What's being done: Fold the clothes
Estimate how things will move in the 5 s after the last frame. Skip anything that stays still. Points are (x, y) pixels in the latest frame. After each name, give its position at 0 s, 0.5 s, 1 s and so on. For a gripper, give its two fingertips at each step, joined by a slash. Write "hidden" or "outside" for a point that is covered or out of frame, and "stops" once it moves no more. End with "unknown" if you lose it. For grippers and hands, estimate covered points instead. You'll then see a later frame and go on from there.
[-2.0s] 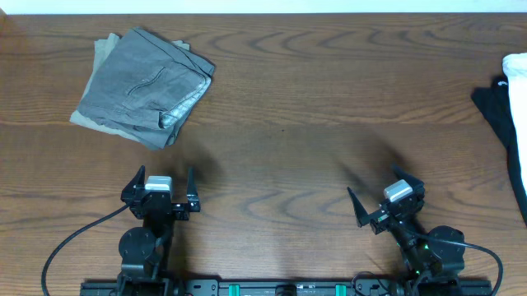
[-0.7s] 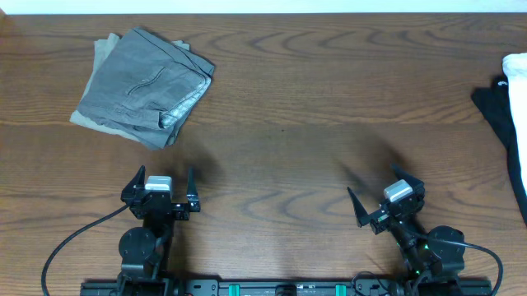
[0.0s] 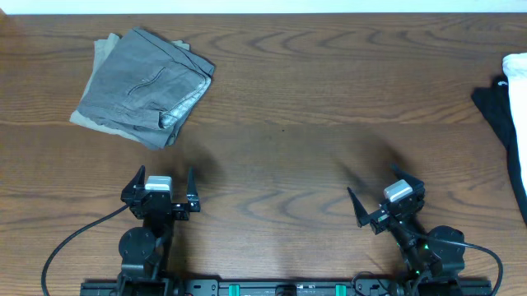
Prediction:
robot's left gripper: (145, 168)/(190, 170) (145, 168)/(190, 170) (154, 167)/(197, 171) (161, 165)/(202, 169) (166, 136)/(208, 134) (177, 132)/(217, 129) (202, 134)/(242, 140) (202, 127)/(242, 133) (202, 123)/(243, 130) stops
robot's right gripper: (349, 188)/(388, 166) (349, 188)/(388, 166) (348, 189)/(387, 166) (352, 179)/(394, 156) (348, 152)/(386, 142) (365, 112)/(402, 118) (498, 105)/outside outside outside outside outside

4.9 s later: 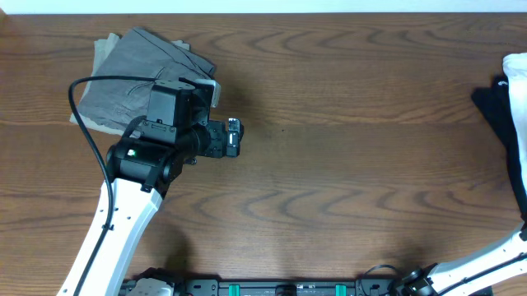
black T-shirt with white logo: hidden hidden hidden (435, 120) (406, 116) (392, 113) (384, 115) (347, 124) (329, 128) stops
robot's left gripper: (202, 123)/(243, 129) (202, 123)/(243, 129) (203, 121)/(243, 127) (195, 120)/(237, 126) (193, 127)/(235, 133) (192, 126)/(235, 132) (193, 126)/(235, 132) (193, 126)/(235, 132) (195, 129)/(237, 135) (202, 134)/(242, 139) (203, 133)/(243, 139)
robot's right gripper: outside outside outside (435, 73)/(435, 73) (355, 63)/(380, 68) (379, 128)/(397, 132) (367, 156)/(367, 156) (278, 127)/(280, 127) (305, 109)/(311, 111) (368, 110)/(382, 115) (378, 99)/(400, 104)

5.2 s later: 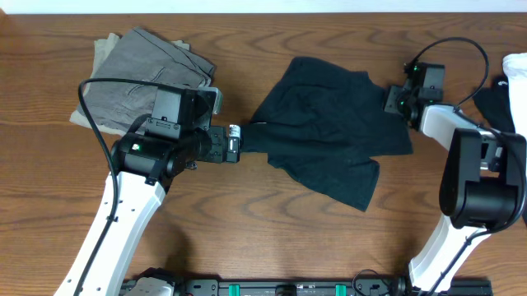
black T-shirt with white logo: (329, 128) (332, 128) (332, 128) (332, 128) (342, 129) (366, 131) (369, 131) (369, 131) (361, 130) (324, 127) (309, 126)
robot's left gripper: (203, 133)/(243, 139) (204, 129)/(244, 134) (204, 128)/(244, 134) (204, 128)/(244, 134) (204, 125)/(244, 130) (204, 125)/(244, 130) (246, 123)/(272, 130) (274, 129)/(301, 135) (286, 122)/(297, 124) (243, 116)/(244, 116) (217, 127)/(241, 125)
robot's right gripper: (387, 96)/(402, 99) (419, 107)/(419, 107) (463, 91)/(473, 97) (393, 99)/(407, 103) (399, 104)/(399, 104) (481, 105)/(483, 106) (463, 91)/(478, 102) (419, 84)/(435, 91) (407, 88)/(422, 95) (411, 93)/(428, 101) (401, 116)/(421, 124)

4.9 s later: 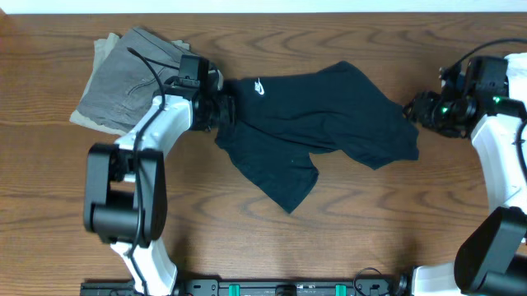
black T-shirt with white logo: (309, 126) (309, 126) (308, 127) (292, 142) (278, 150) (278, 150) (278, 150) (293, 151) (327, 151) (333, 151) (333, 151)
robot's left gripper: (217, 119)/(238, 117) (223, 165)/(247, 164) (245, 169)/(248, 169) (200, 195)/(201, 195) (183, 192)/(186, 192) (184, 188)/(187, 188) (186, 188)/(189, 187) (187, 187)/(191, 186) (189, 187)/(193, 186) (231, 132)/(243, 131) (230, 179)/(245, 178)
robot's right gripper: (404, 110)/(423, 119) (400, 119)/(419, 127) (401, 118)/(419, 126) (389, 124)/(405, 130) (374, 149)/(390, 155) (375, 119)/(392, 125) (367, 122)/(372, 123) (377, 135)/(377, 135) (430, 131)/(448, 141) (405, 131)/(421, 141) (394, 148)/(410, 160)

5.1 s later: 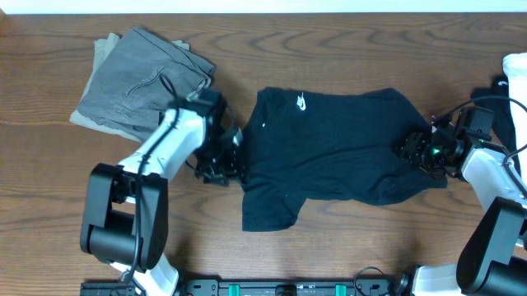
black T-shirt with white logo: (333, 151) (333, 151) (324, 151) (317, 151) (317, 151) (316, 150) (310, 137) stops
robot's left gripper: (231, 186)/(247, 185) (240, 187)/(259, 188) (243, 191)/(243, 191) (222, 172)/(223, 172) stops
robot's right gripper: (394, 149)/(410, 160) (393, 150)/(408, 162) (396, 155)/(411, 167) (413, 173)/(429, 185) (416, 164)/(427, 172) (424, 181)/(427, 183) (439, 119)/(439, 119) (423, 111)/(437, 124) (420, 159)/(428, 165) (417, 151)/(425, 159) (424, 177)/(424, 177)

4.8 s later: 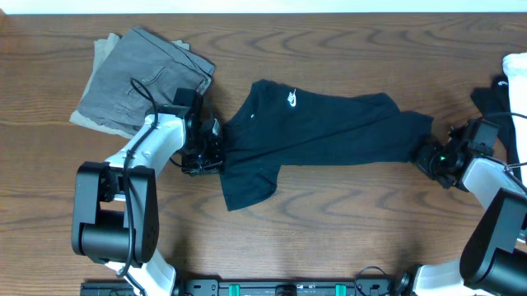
black T-shirt with white logo: (311, 136) (316, 139) (322, 143) (324, 144) (324, 144) (321, 143) (319, 141) (319, 142) (331, 139) (321, 158) (332, 152)
robot's left gripper: (223, 171)/(224, 170) (223, 170)/(224, 170) (222, 172)/(224, 171) (216, 174)/(229, 171) (216, 174)/(230, 171) (213, 188)/(228, 184) (217, 167)/(232, 165) (234, 171)/(235, 171) (204, 105)/(204, 105) (193, 125)/(194, 125) (190, 126)/(191, 126)
robot's right gripper: (418, 164)/(418, 164) (467, 155)/(467, 155) (447, 163)/(462, 175) (402, 191)/(418, 204) (404, 196)/(405, 197) (421, 172)/(421, 172) (424, 166)/(424, 166) (425, 164)/(425, 164) (464, 118)/(464, 118) (494, 107)/(494, 107) (515, 105)/(515, 105)

